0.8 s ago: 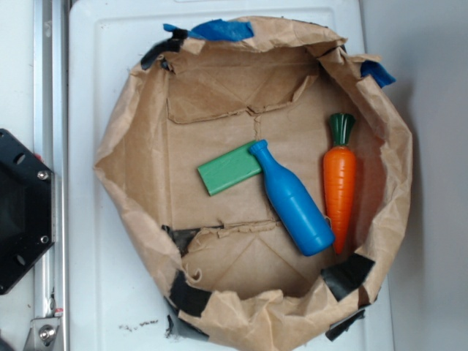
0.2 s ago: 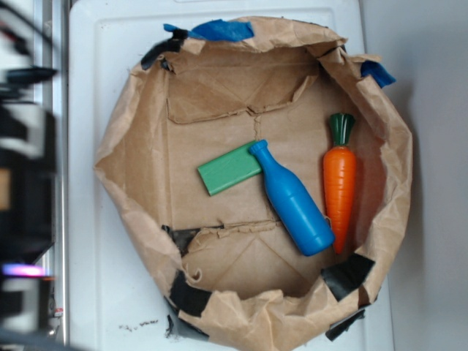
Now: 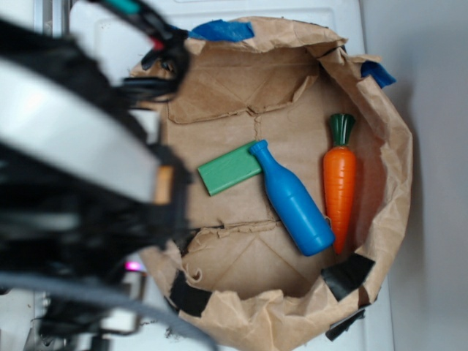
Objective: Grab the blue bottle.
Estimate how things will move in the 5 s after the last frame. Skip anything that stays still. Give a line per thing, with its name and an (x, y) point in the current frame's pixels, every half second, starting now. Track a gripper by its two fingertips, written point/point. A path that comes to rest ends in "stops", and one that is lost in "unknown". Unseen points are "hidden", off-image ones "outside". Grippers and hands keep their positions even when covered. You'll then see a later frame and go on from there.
blue plastic bottle: (294, 203) (294, 203) (294, 203) (305, 211) (309, 213) (298, 190) (250, 154) (240, 144) (235, 140) (234, 148) (235, 161)
orange toy carrot: (340, 179) (340, 179) (340, 179) (353, 183) (357, 184) (345, 182) (341, 181) stops
robot's right gripper: (145, 162)/(131, 273) (271, 152)/(241, 240) (290, 143)/(263, 211) (304, 168)/(283, 223) (312, 175)/(296, 224) (300, 161)/(287, 218) (239, 111)/(244, 182) (212, 107)/(241, 178) (212, 103)/(241, 174) (215, 112)/(242, 182) (214, 126)/(240, 194)

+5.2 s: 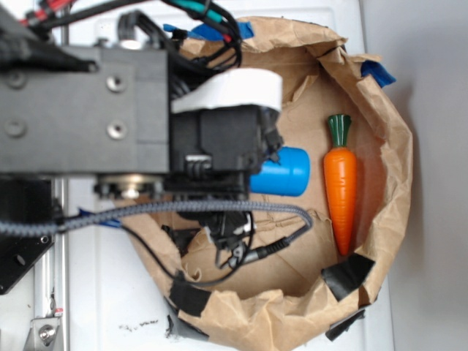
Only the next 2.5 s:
blue plastic bottle: (235, 167) (238, 172) (239, 173) (240, 174) stops

